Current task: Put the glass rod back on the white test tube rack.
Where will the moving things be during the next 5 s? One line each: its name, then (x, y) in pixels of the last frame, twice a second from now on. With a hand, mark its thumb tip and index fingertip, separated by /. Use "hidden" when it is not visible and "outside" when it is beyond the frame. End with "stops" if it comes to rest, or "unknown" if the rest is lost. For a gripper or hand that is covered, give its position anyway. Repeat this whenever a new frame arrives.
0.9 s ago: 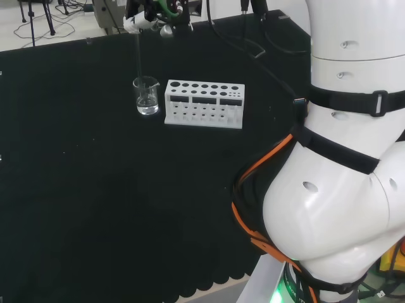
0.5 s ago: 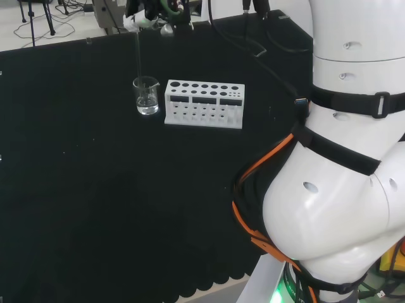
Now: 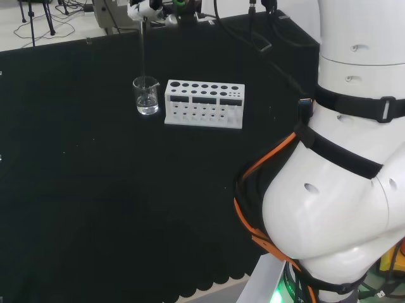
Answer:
clear glass rod: (143, 51) (152, 35) (173, 30) (197, 28) (209, 27) (210, 29) (211, 32) (210, 31) (207, 41) (206, 47) (204, 47)
five-fingered robot hand: (142, 11)/(137, 15) (152, 0)/(146, 0) (175, 0)/(169, 0) (199, 0)/(194, 0) (212, 0)/(206, 0) (214, 0)/(208, 0) (215, 0)/(210, 1) (213, 1)/(208, 1) (211, 5)/(205, 8) (210, 9)/(203, 13) (208, 8)/(202, 12)

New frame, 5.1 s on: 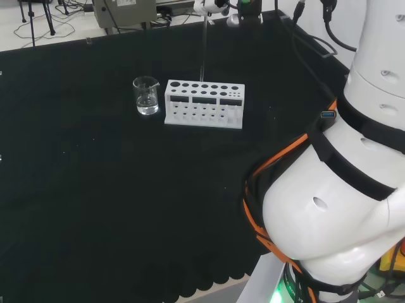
clear glass rod: (204, 46) (206, 47) (209, 47) (206, 48) (208, 49) (209, 56) (207, 64) (206, 69) (204, 73) (204, 76) (204, 78)
five-fingered robot hand: (208, 8)/(202, 11) (210, 8)/(204, 12) (213, 9)/(207, 13) (211, 10)/(205, 13) (212, 10)/(206, 14) (213, 18)/(207, 22) (211, 25)/(205, 30) (209, 31)/(203, 36) (207, 36)/(202, 41) (207, 38)/(202, 44) (206, 41)/(202, 47)

